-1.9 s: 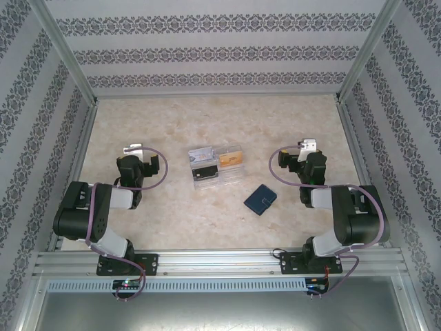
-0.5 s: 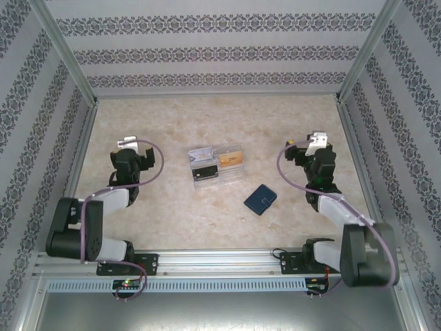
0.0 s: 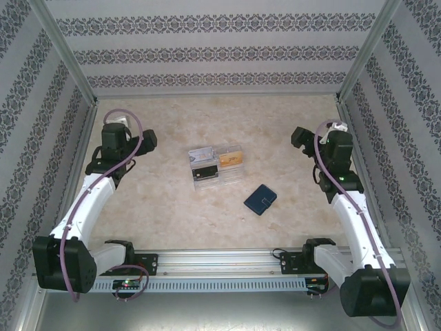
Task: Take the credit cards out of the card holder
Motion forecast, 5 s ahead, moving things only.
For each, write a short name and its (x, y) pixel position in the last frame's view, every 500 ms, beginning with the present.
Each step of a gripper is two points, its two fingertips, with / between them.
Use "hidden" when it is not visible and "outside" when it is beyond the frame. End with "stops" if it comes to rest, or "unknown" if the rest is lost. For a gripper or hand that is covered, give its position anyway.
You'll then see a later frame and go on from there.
clear acrylic card stand: (216, 166) (216, 166) (216, 166) (216, 162) (215, 155) stops
navy blue card holder: (260, 199) (260, 199) (260, 199) (260, 199) (260, 199) (260, 199) (256, 198) (244, 195) (233, 192) stops
robot's left gripper: (127, 142)/(150, 134) (158, 173)/(176, 166) (182, 186)/(189, 184) (191, 185)/(194, 184) (186, 171)/(190, 169) (175, 167)/(186, 162) (172, 169)/(188, 164) (177, 173)/(196, 166) (203, 179)/(219, 175) (216, 188)/(228, 186) (226, 188)/(236, 186)
robot's right gripper: (297, 131)/(320, 141) (257, 158)/(273, 163) (246, 172)/(252, 173) (245, 174)/(250, 175) (240, 166)/(245, 168) (260, 171)/(273, 176) (265, 199)/(276, 204) (239, 192)/(249, 195) (239, 186)/(247, 189) (243, 191)/(247, 193) (244, 191)/(248, 193)

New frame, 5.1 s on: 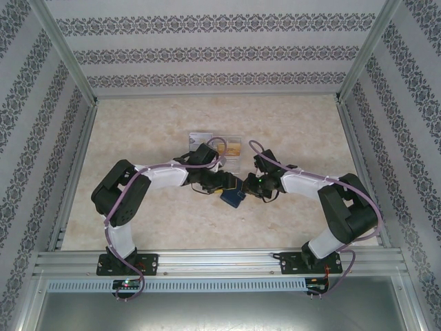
navy blue card holder: (234, 192) (235, 193) hidden hidden (229, 194) (229, 194) (227, 194) stops
robot's left gripper: (227, 189)/(236, 187) (228, 188)/(233, 188) (224, 173)/(228, 176) (218, 183)/(229, 193) (195, 178)/(218, 185) (177, 175)/(200, 174) (178, 179)/(201, 174) (183, 196)/(202, 189) (198, 194)/(212, 188) (211, 196)/(221, 192) (217, 194)/(223, 192)
robot's right gripper: (243, 191)/(247, 193) (246, 189)/(254, 192) (261, 175)/(275, 182) (269, 171)/(285, 178) (254, 180)/(272, 185) (236, 182)/(251, 184) (238, 187)/(254, 188) (233, 198)/(248, 199) (232, 192)/(240, 193) stops

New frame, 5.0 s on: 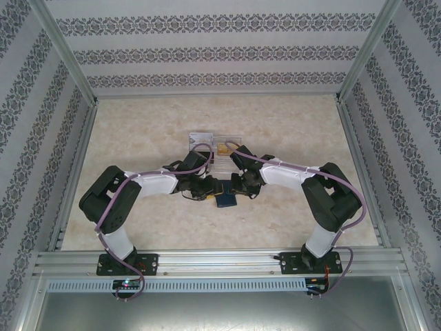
navy blue card holder: (225, 194) (227, 190) (227, 190) (225, 190) (224, 190) (223, 190) (220, 192) (214, 188) (215, 189) (216, 190) (223, 191)
robot's left gripper: (217, 194)/(223, 192) (221, 189)/(222, 188) (221, 189)/(221, 189) (220, 189)/(220, 189) (218, 189)/(218, 189) (217, 190)/(218, 189) (198, 190)/(214, 184) (168, 179)/(189, 170) (162, 184)/(184, 174) (175, 186)/(195, 176) (200, 186)/(212, 180)
robot's right gripper: (232, 192)/(238, 194) (230, 186)/(237, 188) (226, 190)/(231, 191) (224, 190)/(230, 191) (231, 189)/(237, 190) (232, 190)/(238, 190) (234, 190)/(235, 190) (219, 180)/(220, 180) (212, 183)/(213, 183) (243, 189)/(244, 190) (249, 192)/(250, 192)

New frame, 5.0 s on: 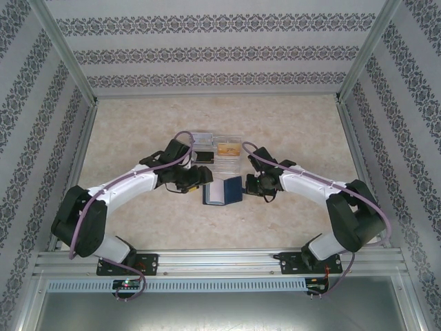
robot's left gripper: (200, 186)/(212, 180) (210, 190)/(222, 186) (208, 192)/(223, 189) (214, 194)/(229, 191) (221, 193)/(235, 190) (231, 190)/(245, 188) (234, 191)/(244, 189) (239, 191)/(240, 191) (239, 188)/(239, 188) (212, 184)/(219, 182) (209, 190)/(218, 187)
robot's right gripper: (249, 192)/(250, 192) (249, 193)/(250, 193) (249, 194)/(250, 194) (249, 194)/(250, 194) (248, 194)/(250, 194) (248, 188)/(254, 189) (252, 185)/(259, 187) (248, 191)/(248, 191) (241, 196)/(241, 196) stops

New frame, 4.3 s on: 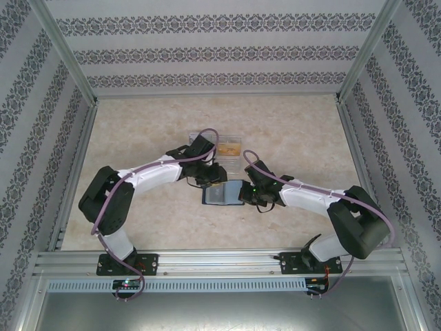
robot's left gripper: (221, 182)/(226, 180) (209, 187)/(217, 184) (210, 192)/(218, 189) (213, 192)/(222, 189) (209, 193)/(220, 190) (210, 195)/(219, 193) (214, 195)/(219, 194) (215, 195)/(218, 194) (215, 193)/(220, 191) (214, 186)/(220, 185) (218, 191)/(223, 189)
robot's right gripper: (240, 198)/(241, 199) (241, 200)/(242, 200) (241, 200)/(242, 200) (240, 199)/(241, 199) (240, 199)/(240, 199) (240, 199)/(240, 199) (233, 194)/(235, 195) (227, 197)/(232, 197) stops

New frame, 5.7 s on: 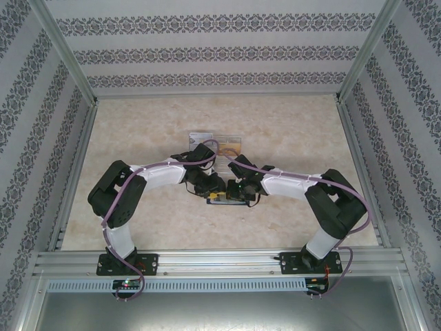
robot's left gripper: (220, 195)/(225, 193) (228, 191)/(235, 188) (236, 193)/(246, 189) (219, 176)/(228, 171) (212, 185)/(217, 182) (213, 188)/(217, 187) (213, 189)/(216, 188) (213, 189)/(216, 188) (213, 189)/(217, 187) (218, 188)/(221, 187) (217, 191)/(219, 190)
robot's right gripper: (228, 198)/(231, 198) (240, 191)/(245, 192) (252, 188)/(258, 190) (240, 187)/(246, 189) (228, 191)/(232, 193) (227, 193)/(230, 194) (226, 193)/(229, 194) (227, 193)/(227, 194) (231, 193)/(231, 193) stops

